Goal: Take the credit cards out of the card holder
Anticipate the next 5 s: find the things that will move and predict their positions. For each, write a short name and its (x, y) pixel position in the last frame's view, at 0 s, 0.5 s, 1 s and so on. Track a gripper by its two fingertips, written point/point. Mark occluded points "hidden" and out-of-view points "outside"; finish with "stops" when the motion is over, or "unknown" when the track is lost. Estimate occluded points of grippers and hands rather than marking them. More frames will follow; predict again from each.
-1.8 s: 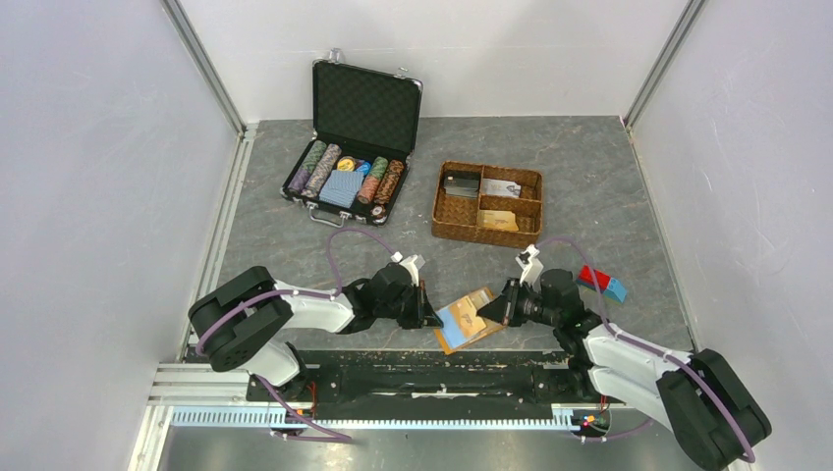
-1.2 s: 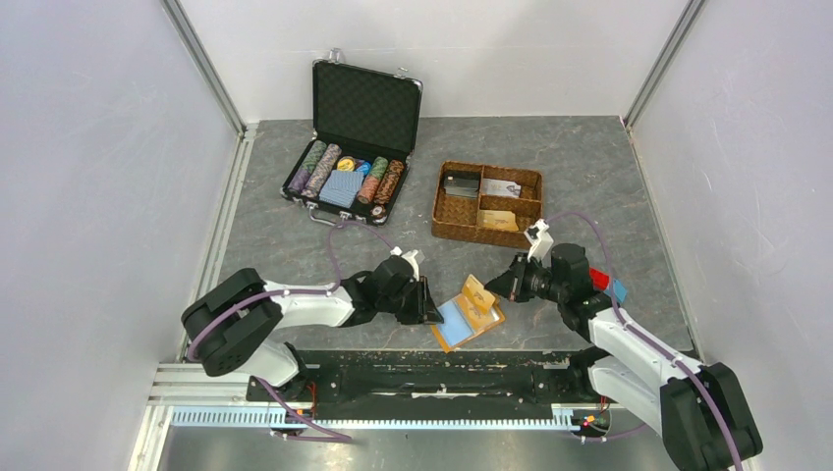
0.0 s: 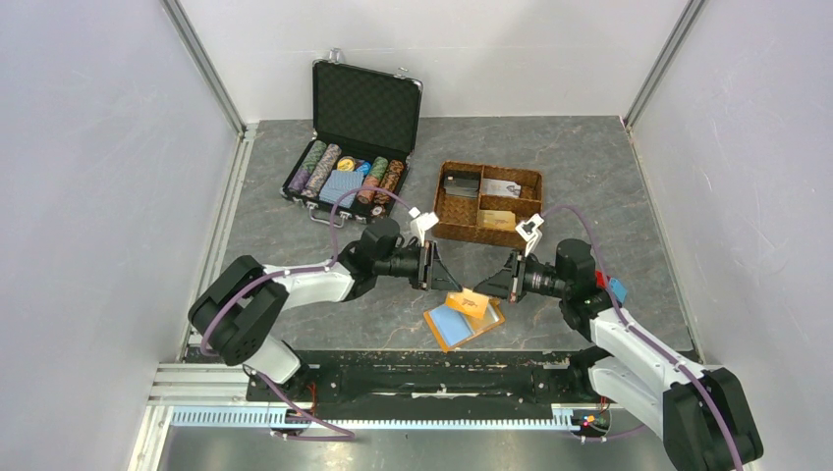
gold credit card: (467, 303) (465, 307) (458, 282) (458, 279) (457, 277) (457, 273) (458, 263) (471, 236) (482, 231) (494, 217) (498, 214)
robot's left gripper: (457, 287)/(461, 288) (458, 290)/(458, 290) (447, 268)/(447, 268) (444, 265)/(444, 265) (442, 263)/(442, 263) (443, 261)/(443, 261) (430, 266)/(440, 259) (405, 273)/(425, 266) (393, 278)/(418, 274) stops
robot's right gripper: (474, 288)/(474, 288) (475, 278)/(480, 276) (475, 278)/(479, 276) (474, 281)/(477, 279) (475, 283)/(476, 282) (475, 281)/(475, 281) (475, 273)/(475, 273) (488, 245)/(488, 245) (496, 238)/(496, 238) (508, 223)/(508, 223) (509, 221)/(509, 221)

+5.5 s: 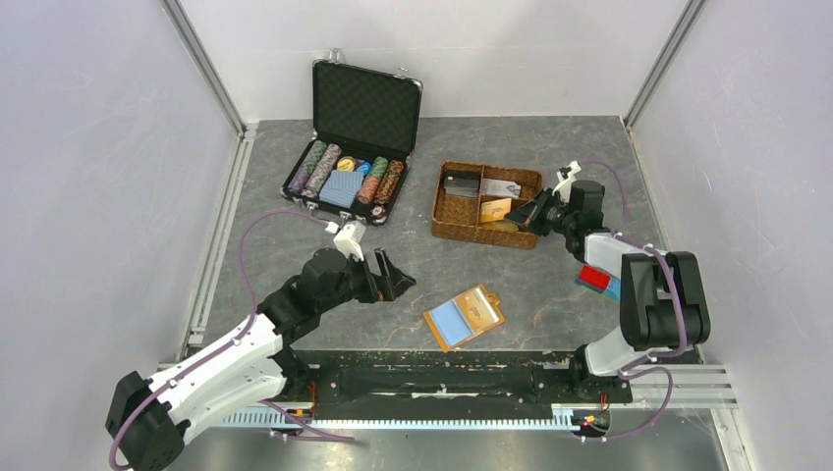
robot's left gripper: (387, 281)/(413, 280) (387, 281)/(413, 280) (388, 283)/(414, 282) (391, 281)/(417, 280) (394, 273)/(420, 272) (404, 287)/(428, 286) (424, 304)/(444, 302) (435, 311)/(453, 309) (439, 311)/(455, 309) (443, 305)/(458, 303) (450, 302)/(465, 301)
robot's right gripper: (507, 216)/(507, 216) (506, 216)/(506, 216) (505, 214)/(507, 215) (509, 207)/(514, 211) (514, 202)/(521, 205) (483, 257)/(490, 256) (476, 303)/(482, 301) (479, 306)/(485, 305) stops

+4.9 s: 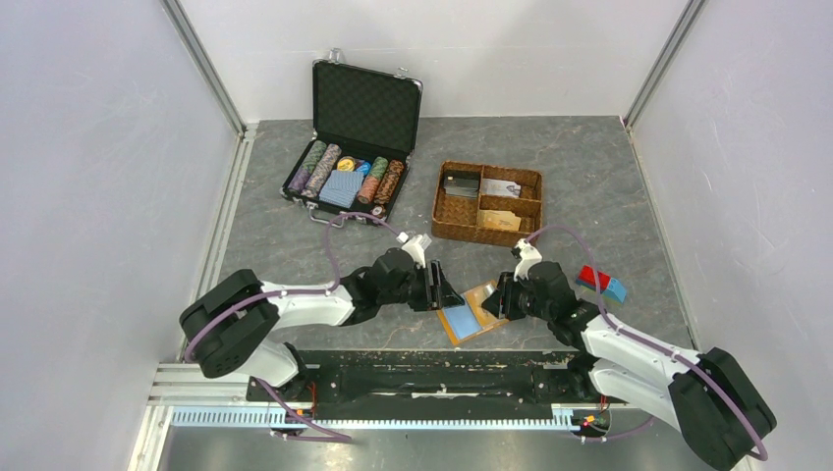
gold credit card: (485, 306) (488, 306) (480, 310) (475, 313) (475, 315) (476, 314) (475, 313) (469, 311) stops
robot's left gripper: (449, 302)/(463, 301) (455, 304)/(469, 302) (454, 306)/(467, 305) (456, 306)/(467, 305) (461, 307)/(464, 307) (466, 306)/(468, 306) (464, 305)/(464, 305) (455, 298)/(455, 298) (451, 304)/(455, 303) (455, 304)/(462, 302) (460, 305)/(463, 305)

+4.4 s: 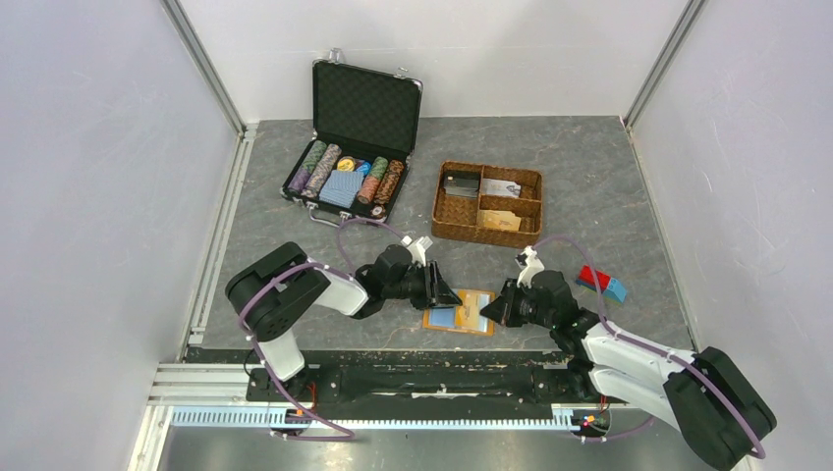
gold credit card: (469, 311) (469, 311) (469, 311) (469, 311) (450, 299) (447, 287) (450, 285) (449, 299) (448, 317) (447, 329) (447, 320)
robot's left gripper: (454, 304)/(461, 302) (460, 306)/(463, 305) (461, 306)/(466, 305) (463, 307)/(463, 307) (441, 297)/(441, 297) (439, 280)/(439, 280) (445, 284)/(445, 284) (429, 290)/(440, 288) (433, 299)/(444, 302) (441, 310)/(445, 311) (446, 300)/(446, 300)
robot's right gripper: (481, 311)/(482, 311) (481, 311)/(482, 311) (481, 311)/(482, 311) (481, 311)/(482, 311) (480, 309)/(481, 309) (464, 296)/(472, 293) (454, 292)/(458, 290) (454, 310)/(454, 310) (452, 330)/(452, 330) (451, 332)/(451, 332) (447, 309)/(449, 303)

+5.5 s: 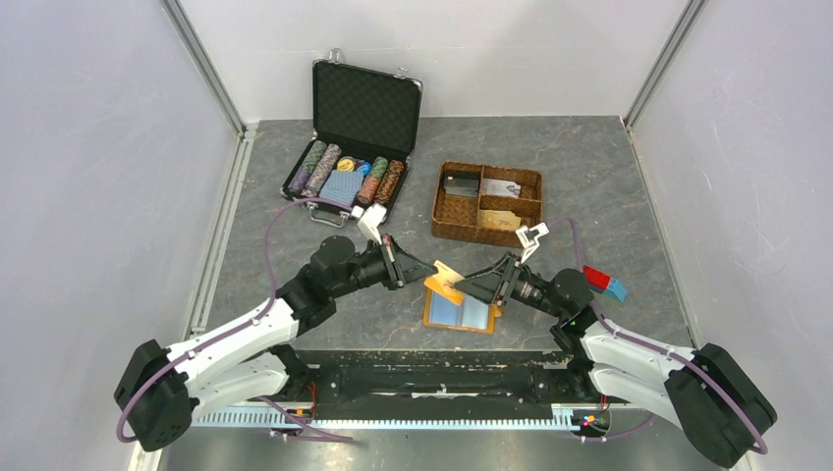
gold credit card: (445, 282) (444, 273) (443, 268) (456, 240) (473, 219) (492, 209) (499, 210) (497, 213) stops
robot's left gripper: (436, 268)/(436, 268) (430, 258)/(430, 258) (427, 256)/(427, 256) (404, 273)/(426, 268) (380, 265)/(411, 268) (352, 259)/(387, 269) (344, 258)/(380, 267) stops
robot's right gripper: (454, 284)/(456, 280) (457, 278)/(457, 277) (456, 274)/(456, 274) (471, 250)/(471, 250) (486, 222)/(486, 222) (504, 209)/(504, 209) (511, 209)/(511, 209) (508, 214)/(508, 214) stops

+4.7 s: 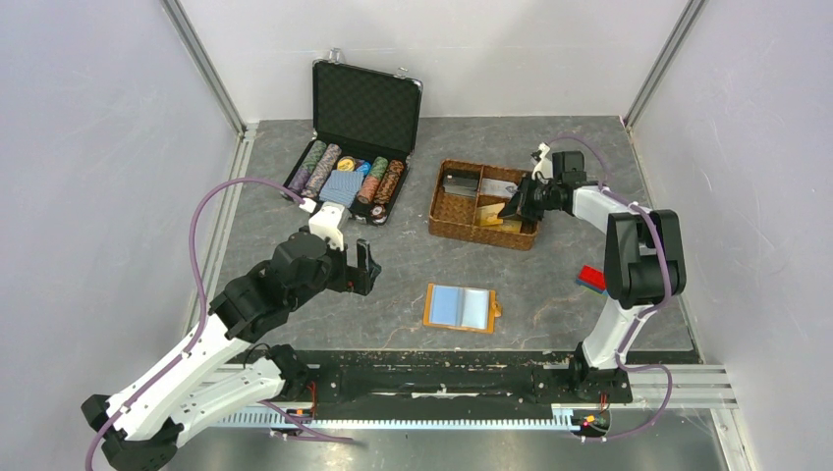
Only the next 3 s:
robot's right gripper: (500, 215)/(500, 216) (503, 212)/(508, 213) (509, 204)/(516, 206) (519, 209)/(534, 210) (531, 234)/(567, 230) (531, 243)/(566, 241) (532, 240)/(567, 238)

